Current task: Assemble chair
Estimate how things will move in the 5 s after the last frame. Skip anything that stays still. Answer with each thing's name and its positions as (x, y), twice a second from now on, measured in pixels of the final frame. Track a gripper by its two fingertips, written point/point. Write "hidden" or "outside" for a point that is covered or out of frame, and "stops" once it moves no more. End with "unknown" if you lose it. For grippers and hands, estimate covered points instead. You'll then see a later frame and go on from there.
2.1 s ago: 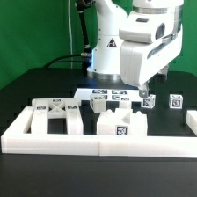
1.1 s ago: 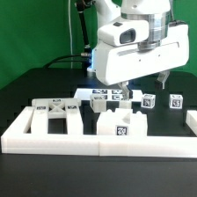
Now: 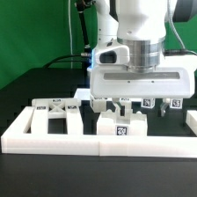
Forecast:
white chair seat: (122, 125) (121, 125) (120, 124) (121, 125) (136, 127) (156, 130) (167, 132) (171, 133) stops
gripper: (124, 115)/(156, 115) (129, 124)/(155, 125) (140, 125)/(144, 125) (141, 124)/(143, 124) (155, 126)/(156, 126) (176, 129)/(177, 129) (193, 130)/(195, 130) (177, 129)/(195, 129) (158, 102)/(192, 102) (129, 91)/(160, 91) (120, 93)/(150, 94)

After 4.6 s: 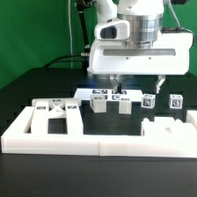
white chair leg: (125, 105) (125, 105) (125, 105) (125, 105) (125, 105) (125, 105) (127, 104) (132, 101) (139, 94) (145, 89) (151, 84)
gripper: (124, 92)/(154, 92) (117, 94)/(146, 94) (116, 94)/(144, 94) (117, 96)/(145, 96) (118, 100)/(144, 99) (116, 102)/(142, 101) (118, 107)/(140, 107) (123, 107)/(135, 107) (133, 94)/(146, 94) (136, 94)/(150, 94) (145, 78)/(160, 78)

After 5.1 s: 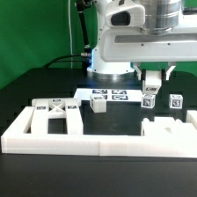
white chair leg: (152, 83) (162, 85) (176, 87) (190, 94) (193, 101) (193, 107) (193, 113) (193, 118) stops
gripper: (146, 79)/(161, 79) (154, 76)/(170, 75) (168, 73)/(185, 72) (183, 78)/outside (184, 82)/outside (186, 93)/outside (187, 97)/outside (186, 103)/outside (188, 102)/outside (178, 103)/outside (178, 89)/outside

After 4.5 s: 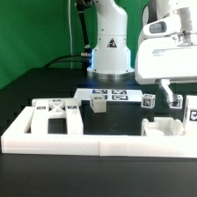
white chair seat: (171, 133) (171, 133) (171, 133) (171, 133) (172, 133) (173, 133) (173, 133) (178, 134) stops
gripper: (178, 103)/outside (178, 89)/outside (172, 95)/outside (172, 103)/outside (176, 107)/outside (183, 106)/outside (186, 106)/outside (192, 106)/outside (193, 105)/outside (187, 104)/outside (187, 104)/outside

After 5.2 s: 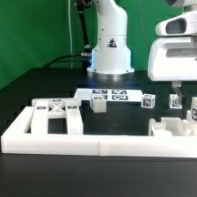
gripper: (187, 104)/outside (193, 105)/outside (195, 105)/outside (195, 105)/outside (195, 105)/outside (189, 103)/outside (183, 104)/outside (182, 106)/outside (190, 106)/outside (192, 106)/outside (194, 105)/outside

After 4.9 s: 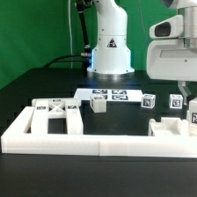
gripper: (193, 105)/outside outside (194, 103)/outside (186, 104)/outside (187, 106)/outside (192, 106)/outside (195, 106)/outside (195, 105)/outside outside (189, 103)/outside (185, 105)/outside

